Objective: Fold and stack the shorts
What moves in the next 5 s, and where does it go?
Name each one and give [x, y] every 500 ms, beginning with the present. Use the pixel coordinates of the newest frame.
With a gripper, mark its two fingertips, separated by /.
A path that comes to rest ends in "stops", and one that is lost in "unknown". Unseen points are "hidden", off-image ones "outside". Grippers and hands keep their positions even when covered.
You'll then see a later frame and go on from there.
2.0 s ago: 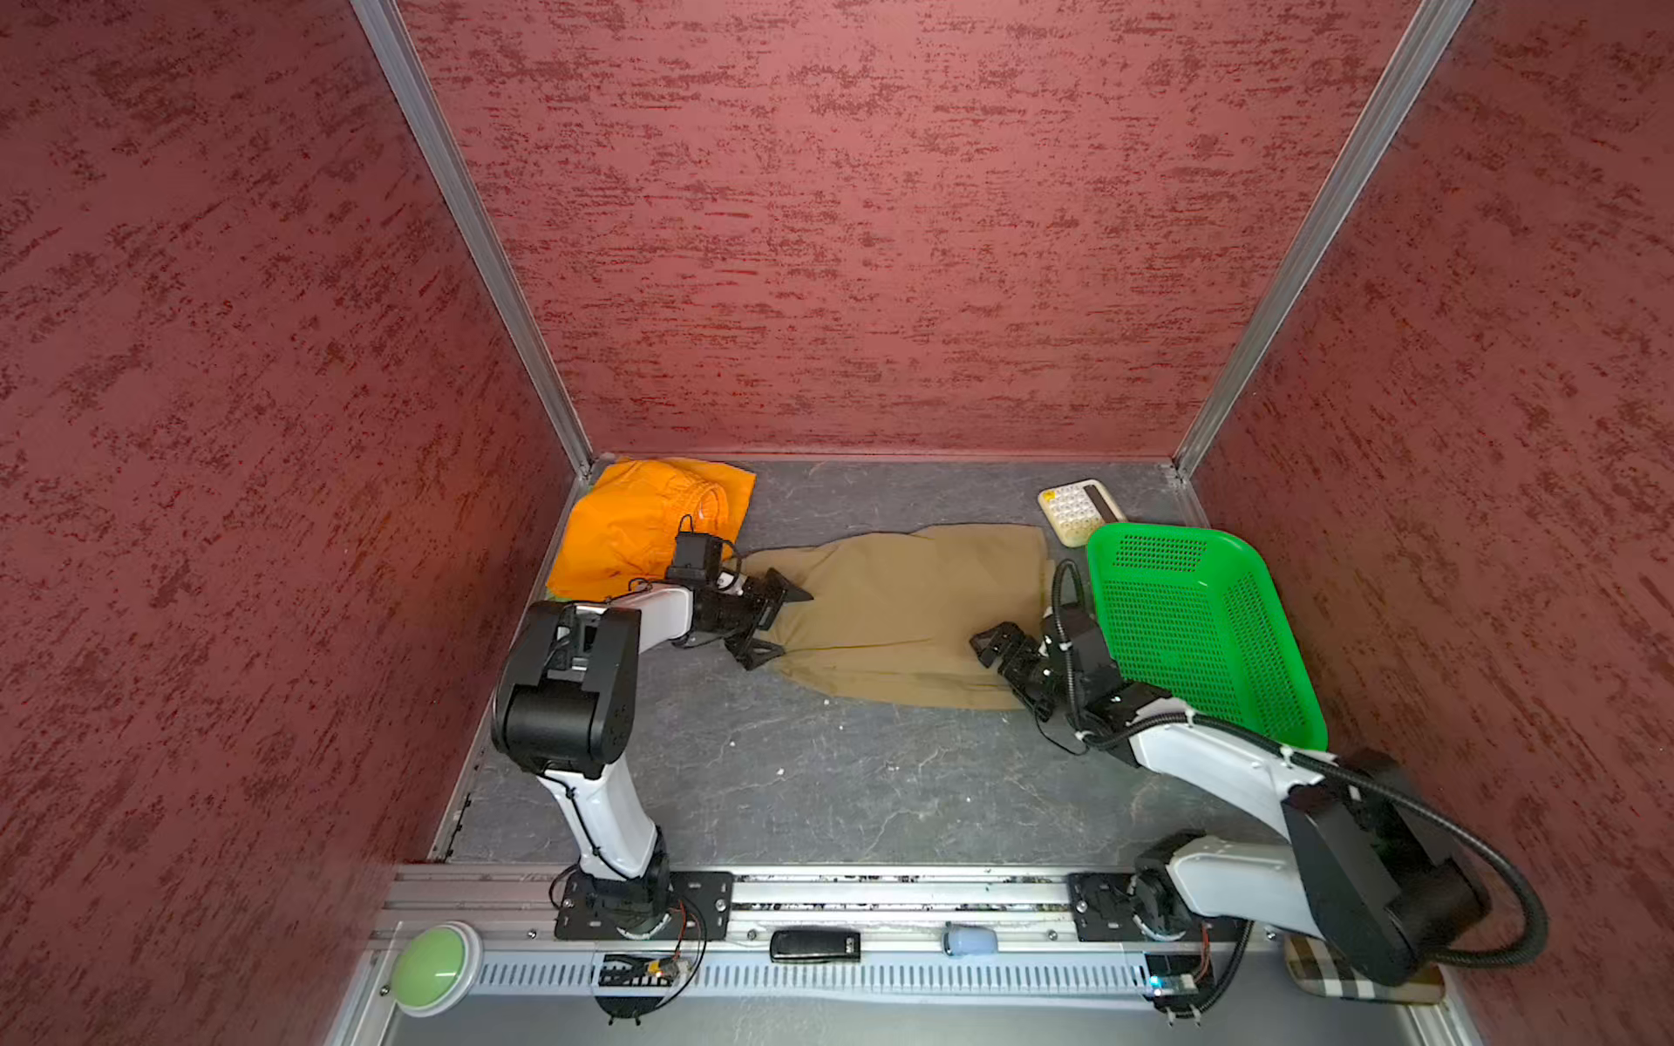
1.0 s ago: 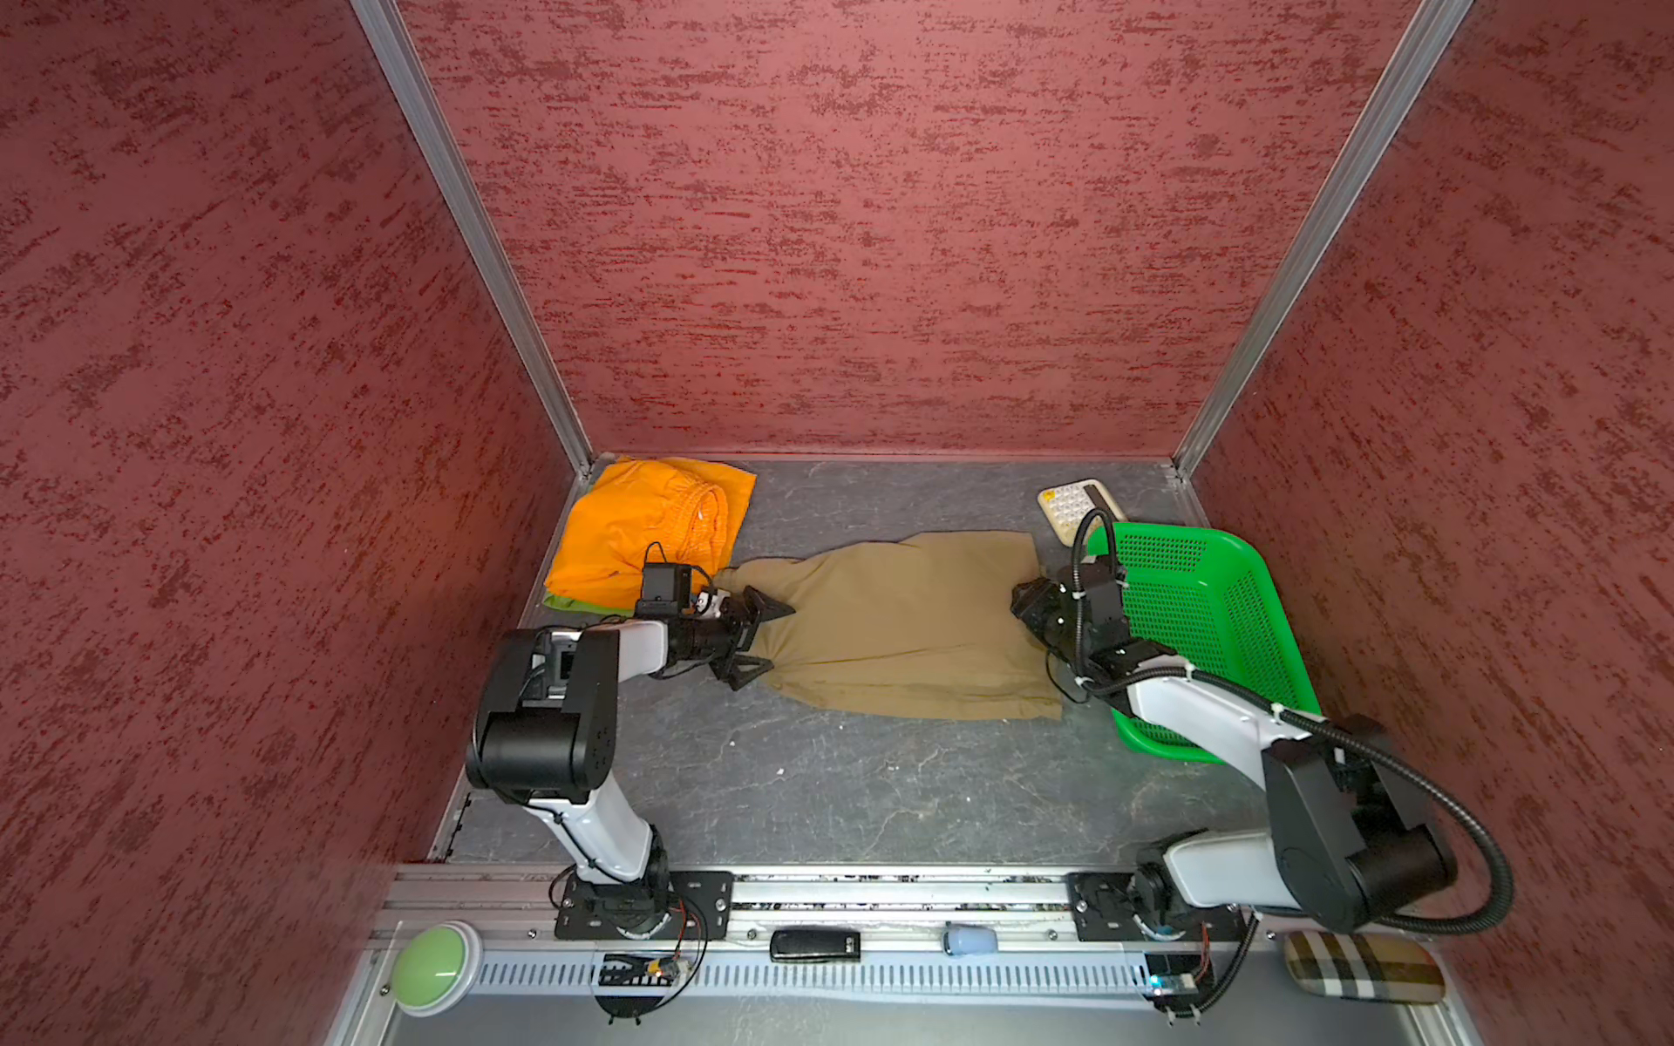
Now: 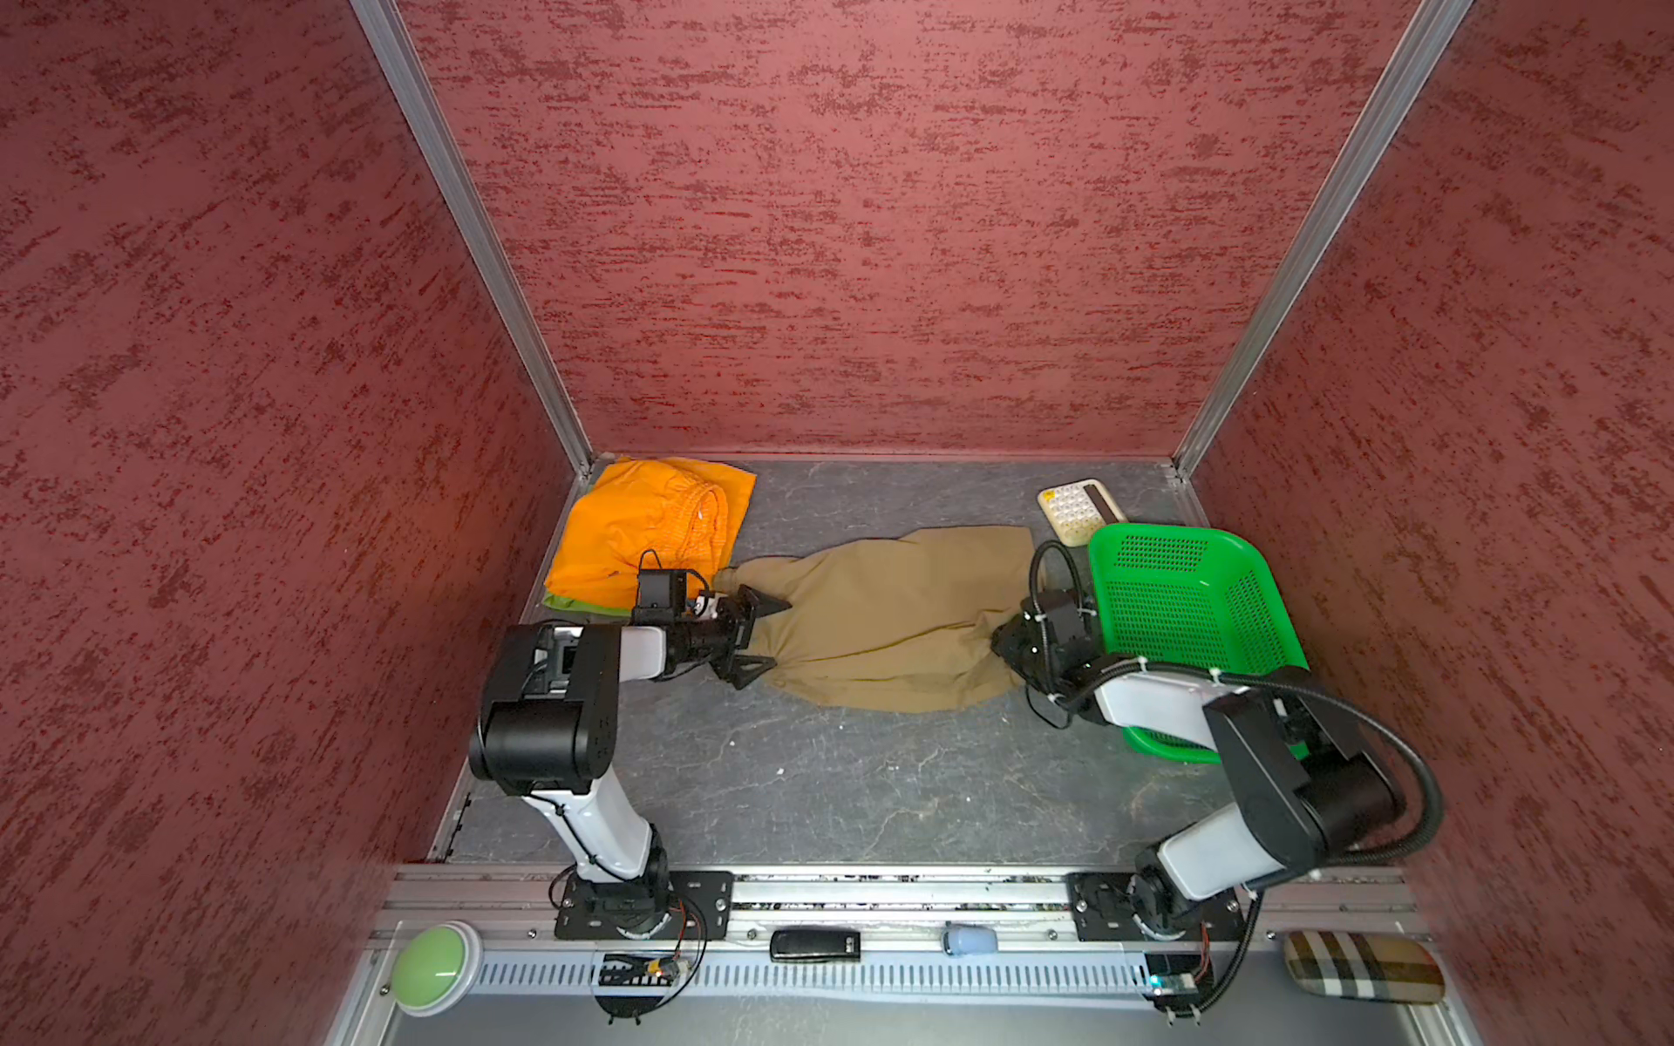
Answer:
robot's left gripper: [775, 663]/[790, 610] [788, 664]/[794, 608] [793, 640]/[796, 583] [793, 642]/[794, 584] [787, 645]/[787, 587] [781, 644]/[779, 587] [770, 647]/[768, 590] [764, 568]/[781, 516] [860, 651]/[885, 600] [837, 678]/[860, 627] [720, 577]/[772, 548]
robot's right gripper: [999, 633]/[1022, 654] [986, 559]/[1010, 576] [995, 557]/[1030, 590] [988, 597]/[1011, 625] [1011, 577]/[1012, 578] [1026, 663]/[1027, 664] [1033, 659]/[1049, 669] [1008, 535]/[1063, 565] [948, 590]/[990, 624] [978, 616]/[1021, 649] [966, 547]/[1014, 570]

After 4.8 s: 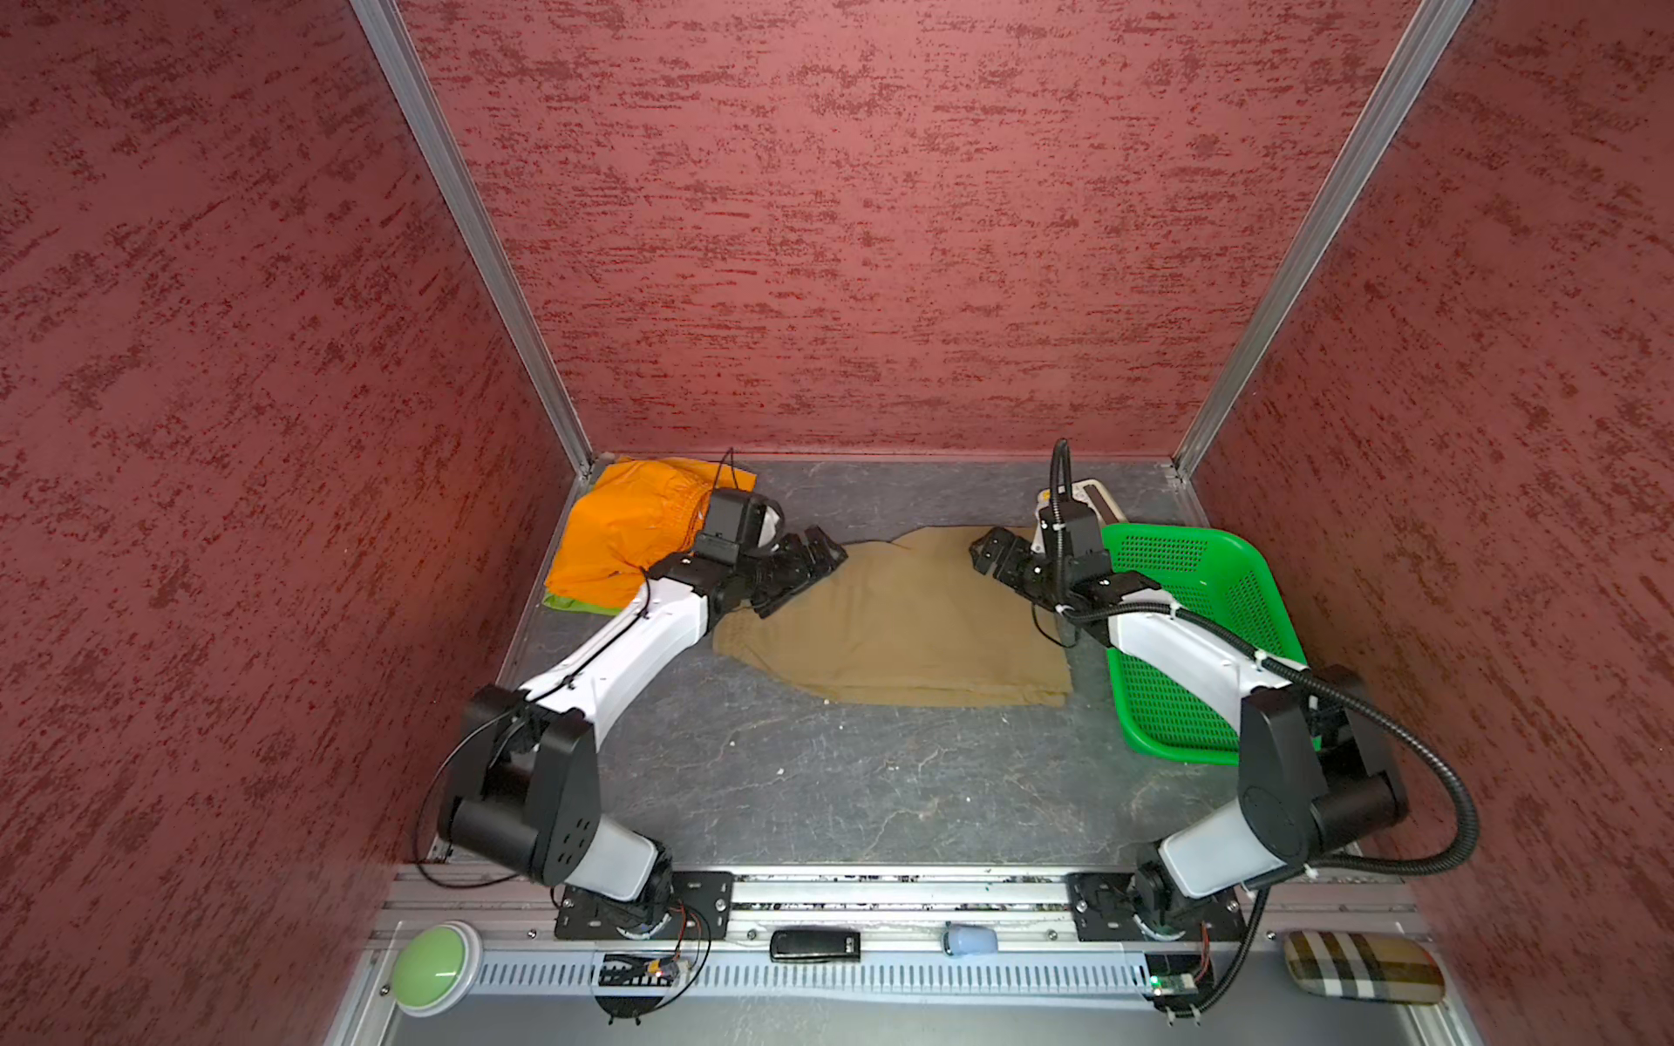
khaki shorts: [913, 620] [913, 620] [913, 620] [920, 620] [931, 621] [919, 624] [899, 625] [882, 617] [876, 605] [874, 599] [891, 603]
robot's left gripper: [798, 590]/[844, 557] [713, 649]/[765, 618] [707, 650]/[758, 620] [733, 633]/[757, 621] [760, 636]/[766, 635] [739, 598]/[745, 598] [754, 570]/[760, 570] [728, 562]/[734, 562] [732, 550]/[738, 549] stops
robot's right gripper: [973, 549]/[1020, 576] [960, 570]/[1009, 592] [961, 589]/[1010, 610] [960, 589]/[1008, 610] [965, 594]/[1012, 616] [962, 582]/[1008, 607] [858, 514]/[887, 546] [848, 507]/[880, 535] [834, 553]/[870, 575] [818, 641]/[858, 661] [944, 561]/[994, 582]

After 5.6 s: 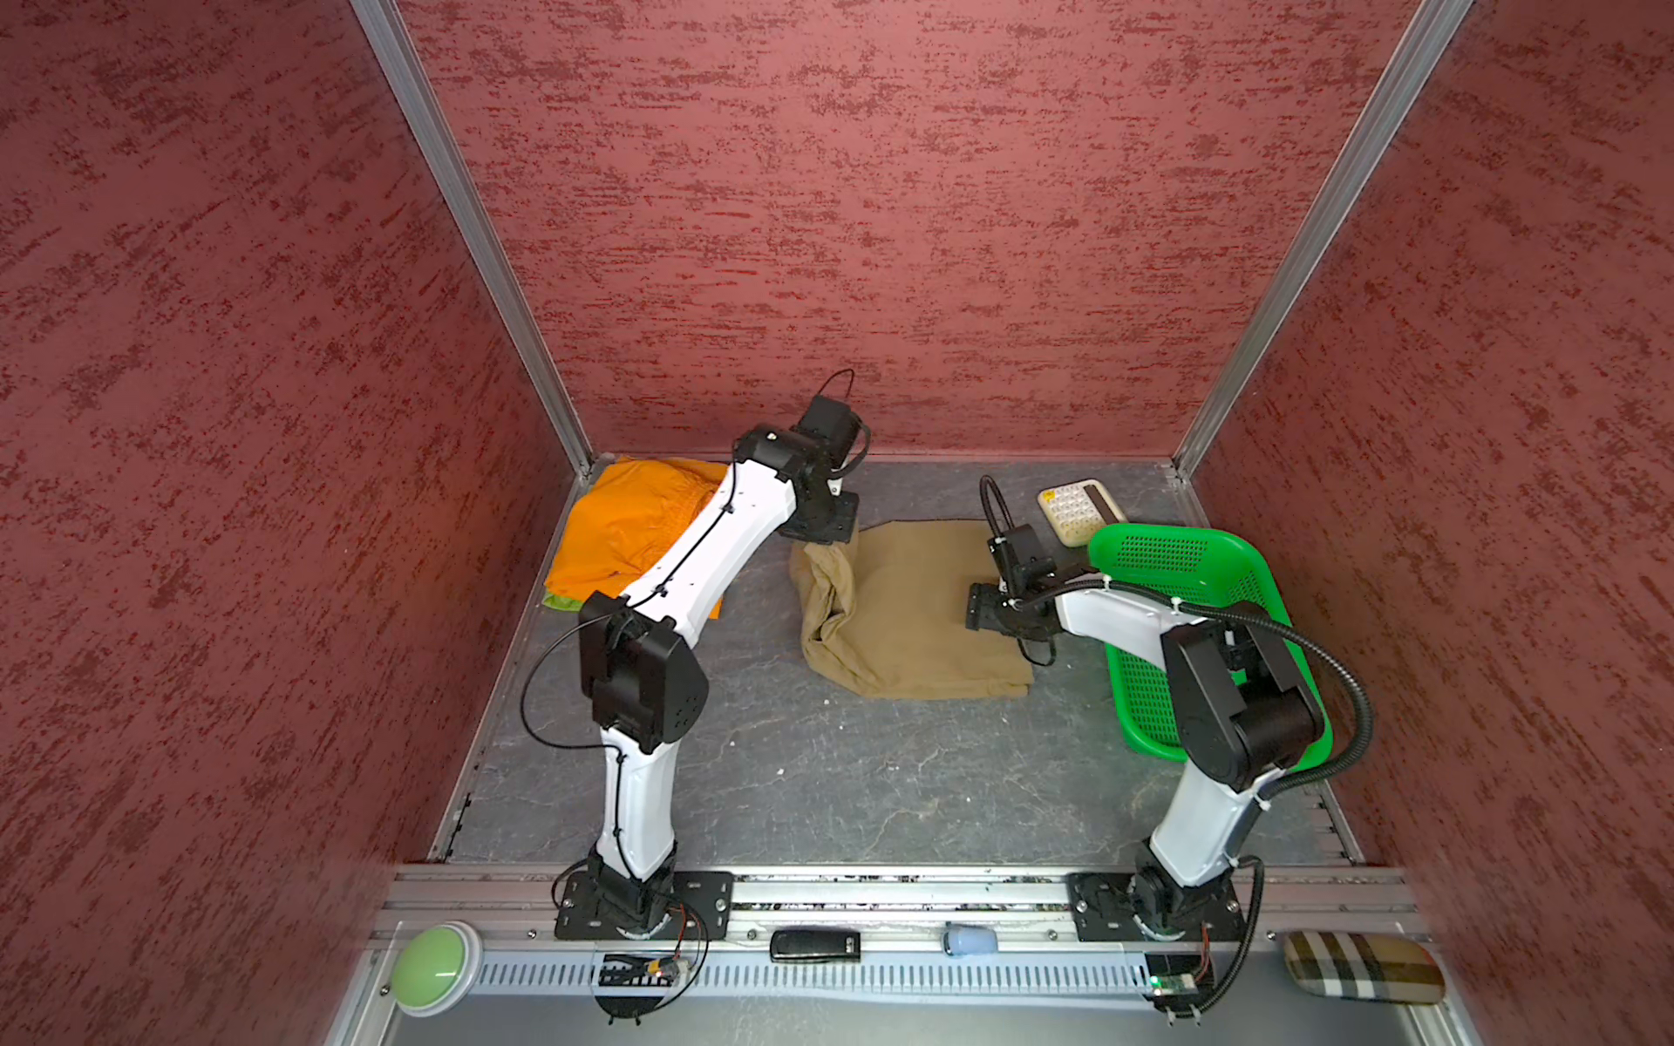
khaki shorts: [913, 609] [923, 612] [931, 615] [933, 613] [936, 614] [942, 617] stops
robot's left gripper: [822, 532]/[828, 533] [892, 548]/[898, 549] [919, 575]/[924, 575] [919, 583]/[962, 573] [879, 598]/[911, 561] [892, 660]/[919, 617] [876, 632]/[909, 594] [897, 665]/[931, 628] [884, 657]/[925, 626] [832, 586]/[887, 579] [856, 619]/[903, 610]
robot's right gripper: [971, 615]/[1016, 623] [967, 616]/[1003, 623] [963, 613]/[997, 622] [955, 614]/[1008, 629] [935, 556]/[992, 565] [974, 624]/[1033, 626] [969, 585]/[1028, 593] [898, 551]/[933, 579] [921, 544]/[959, 566] [960, 553]/[1009, 566] [977, 584]/[1029, 596]

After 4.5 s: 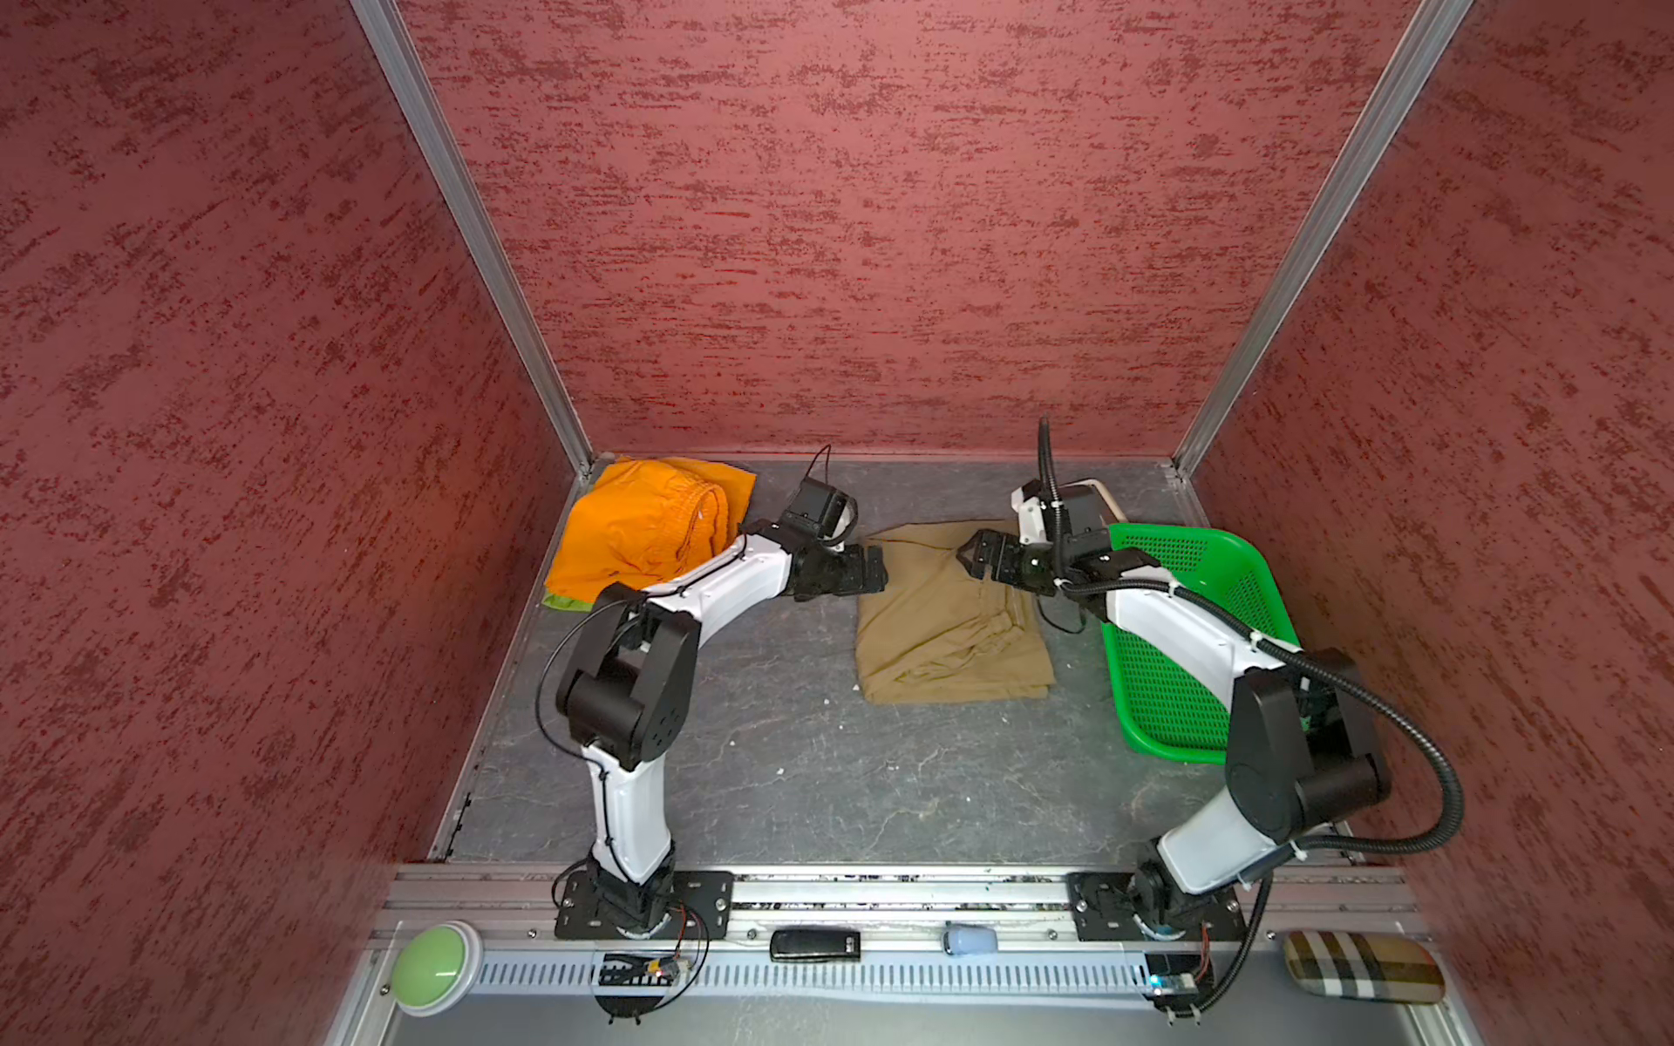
khaki shorts: [949, 615] [949, 615] [910, 591] [798, 555] [731, 531] [696, 519] [672, 525] stops
robot's left gripper: [832, 586]/[887, 579] [856, 619]/[903, 610] [851, 572]/[853, 572] [746, 511]/[749, 512] [703, 471]/[705, 472] [655, 464]/[658, 466] [592, 495]/[595, 496] [536, 487]/[603, 494] [572, 476]/[646, 465] [614, 570]/[674, 552] [631, 552]/[692, 542]
robot's right gripper: [960, 553]/[1009, 566] [977, 584]/[1029, 596] [975, 579]/[1026, 593] [941, 573]/[991, 585] [923, 575]/[971, 586] [913, 562]/[960, 573] [904, 560]/[952, 571] [950, 541]/[1005, 549] [1133, 547]/[1203, 573] [1127, 596]/[1195, 620] [1102, 597]/[1168, 612]

